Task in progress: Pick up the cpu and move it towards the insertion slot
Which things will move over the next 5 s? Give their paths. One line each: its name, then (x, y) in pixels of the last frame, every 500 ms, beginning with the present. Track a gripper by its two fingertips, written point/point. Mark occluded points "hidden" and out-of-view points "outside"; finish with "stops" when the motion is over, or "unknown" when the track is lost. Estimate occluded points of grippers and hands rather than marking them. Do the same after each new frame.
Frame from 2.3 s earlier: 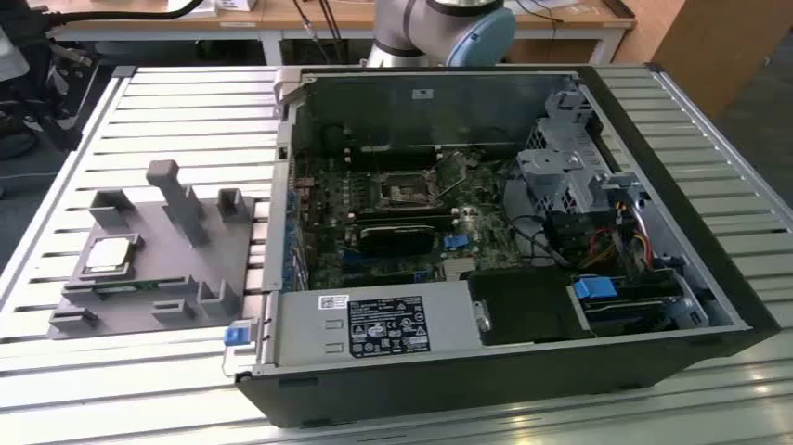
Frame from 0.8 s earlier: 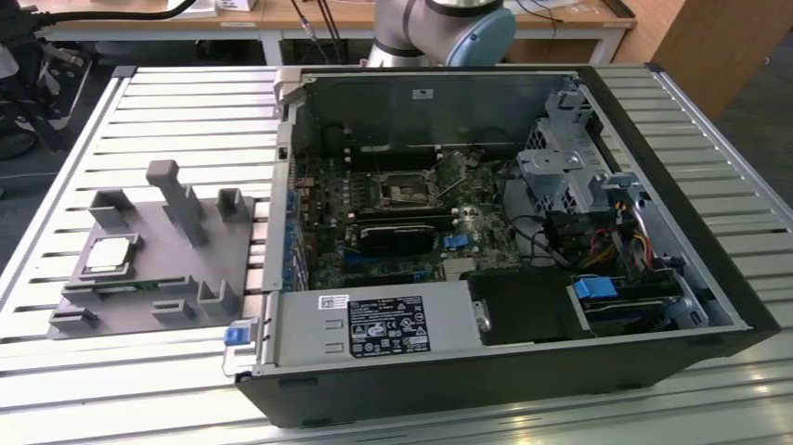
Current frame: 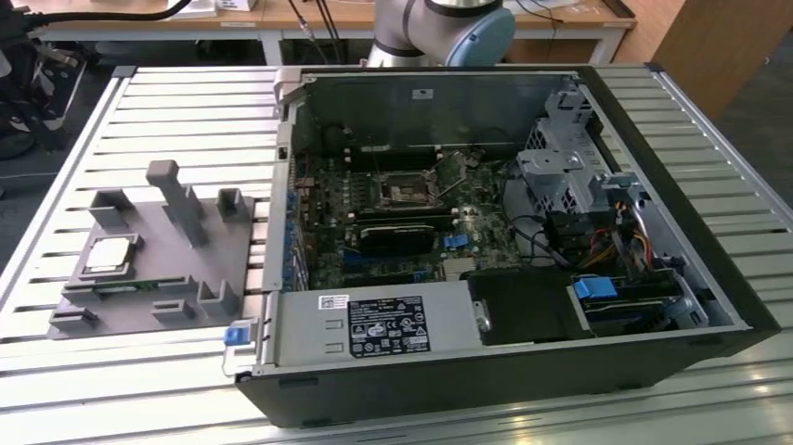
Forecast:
gripper: (57, 144)/(57, 144) (58, 145)/(57, 145) (54, 147)/(54, 147) (53, 148)/(53, 148) (54, 150)/(53, 150) (62, 151)/(48, 152) (74, 152)/(37, 154) (85, 152)/(25, 155) stops

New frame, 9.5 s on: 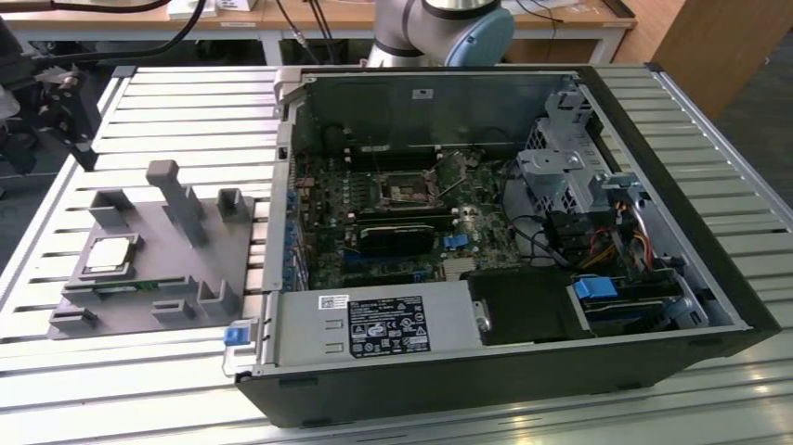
gripper: (87, 163)/(29, 166) (87, 164)/(30, 167) (88, 165)/(31, 168) (89, 167)/(32, 170) (89, 168)/(33, 171) (91, 170)/(34, 173) (91, 172)/(35, 175) (92, 174)/(35, 177) stops

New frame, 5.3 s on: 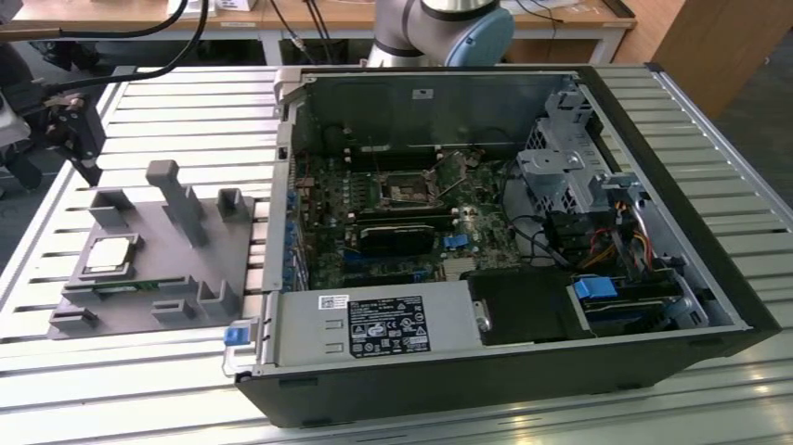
gripper: (91, 179)/(36, 182) (91, 180)/(36, 183) (92, 182)/(37, 185) (93, 183)/(39, 187) (95, 185)/(40, 189) (98, 186)/(37, 190) (99, 188)/(38, 191) (100, 189)/(39, 193) (101, 192)/(41, 195) stops

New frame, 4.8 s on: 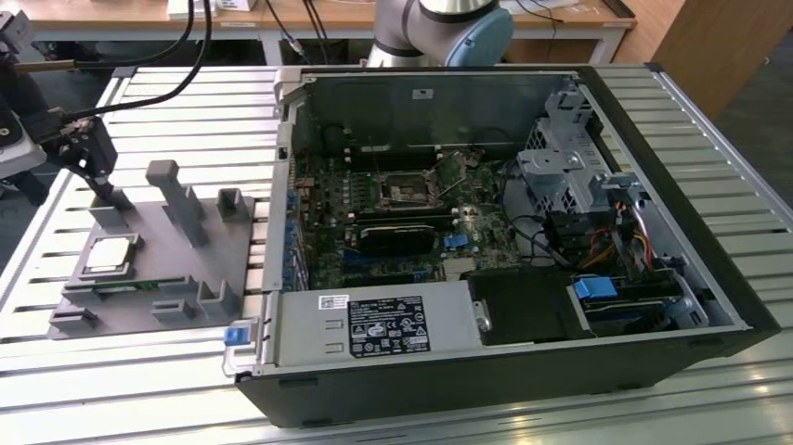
gripper: (103, 195)/(44, 199) (104, 196)/(45, 200) (106, 198)/(47, 202) (107, 199)/(48, 203) (108, 202)/(50, 206) (110, 206)/(52, 211) (110, 210)/(53, 214) (111, 211)/(53, 215) stops

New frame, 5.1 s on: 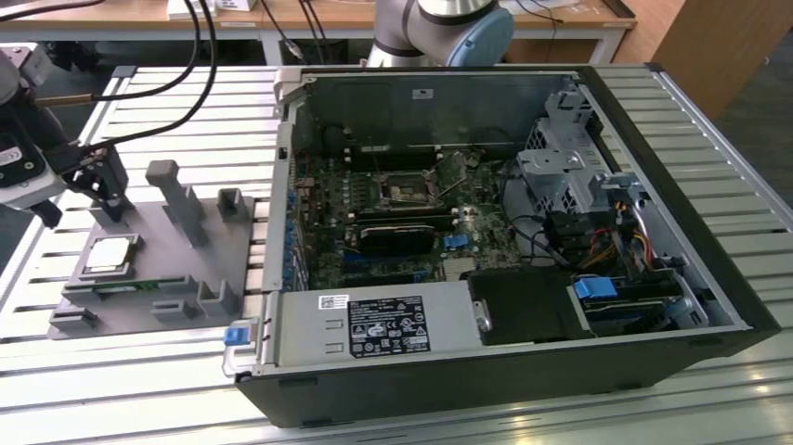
gripper: (114, 215)/(57, 220) (115, 217)/(58, 222) (116, 218)/(60, 223) (117, 219)/(61, 224) (118, 221)/(62, 225) (119, 222)/(63, 227) (120, 225)/(65, 229) (121, 227)/(66, 232) (122, 230)/(67, 235) stops

